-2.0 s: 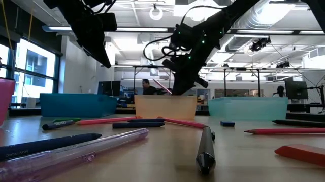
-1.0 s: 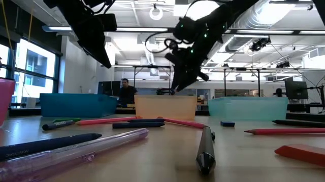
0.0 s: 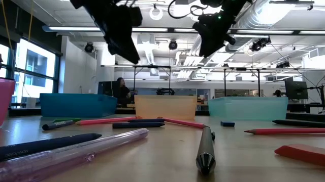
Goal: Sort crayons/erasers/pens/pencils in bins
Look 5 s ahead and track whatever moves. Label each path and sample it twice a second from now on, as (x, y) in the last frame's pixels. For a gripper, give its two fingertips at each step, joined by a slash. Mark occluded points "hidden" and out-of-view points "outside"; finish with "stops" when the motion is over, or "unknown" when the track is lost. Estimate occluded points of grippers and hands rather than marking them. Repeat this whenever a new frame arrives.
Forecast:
dark blue crayon: (146, 121) (146, 121) (146, 121) (146, 121) (146, 121) (145, 121) (139, 102) hidden hidden hidden hidden
robot's left gripper: (137, 64)/(138, 61) (143, 89)/(144, 87) (145, 109)/(146, 108) (146, 121)/(147, 122) (144, 122)/(145, 122) (142, 123)/(142, 123) (138, 106)/(138, 106) (101, 60)/(101, 60) (15, 28)/(15, 28) outside outside
robot's right gripper: (201, 57)/(205, 58) (211, 61)/(215, 61) (210, 61)/(214, 61) (210, 61)/(214, 61) (210, 61)/(214, 61) (210, 61)/(214, 61) (210, 61)/(214, 61) (211, 61)/(215, 62) (213, 63)/(217, 63) (213, 63)/(217, 63) (214, 60)/(218, 61)

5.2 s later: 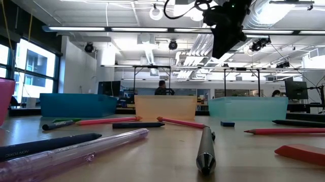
red eraser: (304, 154) (304, 154) (304, 154) (304, 154) (304, 154) (304, 154) (304, 154) (304, 154) (307, 153) (313, 152) (319, 151)
robot's left gripper: outside outside (58, 53)/(57, 51) (70, 60)/(70, 60) (66, 63)/(67, 62) stops
robot's right gripper: (214, 58)/(218, 59) (230, 78)/(233, 79) (237, 84)/(245, 88) (217, 45)/(226, 61) (225, 16)/(232, 33) (253, 47)/(263, 59) (281, 51)/(290, 67) (286, 102)/(300, 109) (316, 163)/outside outside outside

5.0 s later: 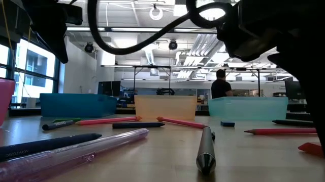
red eraser: (319, 151) (320, 150) (315, 140) (291, 97) (259, 81) (233, 70) (234, 78) (235, 86) (233, 91) hidden hidden
robot's left gripper: (66, 63)/(67, 62) (66, 63)/(67, 62) (66, 63)/(67, 62) (66, 63)/(67, 62) (66, 63)/(67, 62) (66, 63)/(67, 62) (66, 63)/(67, 62) (73, 60)/(73, 59) (89, 54)/(88, 52) (100, 66)/(100, 65) (118, 85)/(122, 80)
robot's right gripper: outside outside outside (276, 87)/(278, 85) (233, 68)/(235, 66) (235, 67)/(237, 65) (237, 73)/(239, 72) (231, 87)/(233, 86) (231, 89)/(235, 89) (230, 89)/(238, 88) (228, 88)/(235, 87)

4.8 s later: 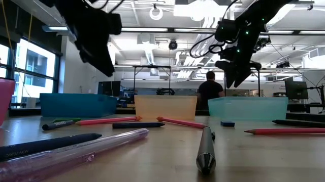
pink pencil with orange eraser cap: (108, 121) (108, 121) (108, 121) (108, 121) (108, 121) (105, 120) (110, 116) (129, 95) (148, 75) (159, 69) (160, 86)
dark crayon with white lettering: (58, 124) (58, 124) (58, 124) (58, 124) (56, 124) (43, 125) (20, 124) (17, 124) (15, 124) stops
robot's left gripper: (113, 77)/(115, 74) (119, 96)/(124, 92) (123, 107)/(128, 105) (121, 120)/(127, 120) (117, 125)/(121, 126) (122, 125)/(123, 125) (126, 119)/(126, 119) (137, 94)/(138, 94) (165, 50)/(166, 50) (162, 70)/(162, 70) (161, 83)/(162, 82)

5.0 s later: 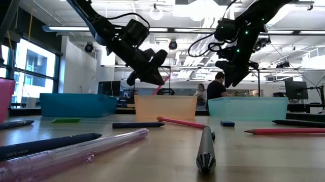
robot's left gripper: (161, 83)/(162, 82) (159, 83)/(163, 81) (151, 61)/(154, 60) (137, 52)/(139, 51) (132, 56)/(133, 54) (128, 59)/(128, 57) (128, 59)/(129, 58) (131, 58)/(131, 56) stops
robot's right gripper: (227, 88)/(234, 87) (227, 88)/(234, 87) (223, 87)/(229, 86) (218, 84)/(222, 84) (230, 85)/(234, 86) (261, 98)/(267, 98) (294, 99)/(301, 99) (321, 112)/outside outside outside outside

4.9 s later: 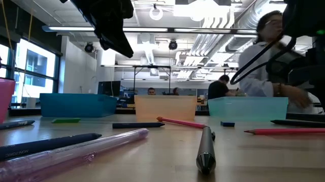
black pen: (303, 123) (302, 123) (294, 121) (267, 108) (234, 84) (208, 43) (196, 22) (192, 20) (189, 18) (180, 25) (168, 37)
robot's left gripper: (132, 56)/(133, 55) (132, 57)/(133, 55) (132, 57)/(133, 55) (128, 62)/(128, 59) (128, 63)/(129, 60) (146, 47)/(146, 38) (169, 23)/(168, 12) (185, 14)/(184, 0) (187, 3)/outside outside (185, 11)/(185, 10)
robot's right gripper: outside outside outside (285, 118)/(286, 118) (250, 96)/(251, 97) (211, 55)/(211, 56) (197, 24)/(197, 25) (191, 31)/(191, 32) (189, 33)/(189, 34) (188, 32)/(189, 33) (188, 30)/(189, 36)

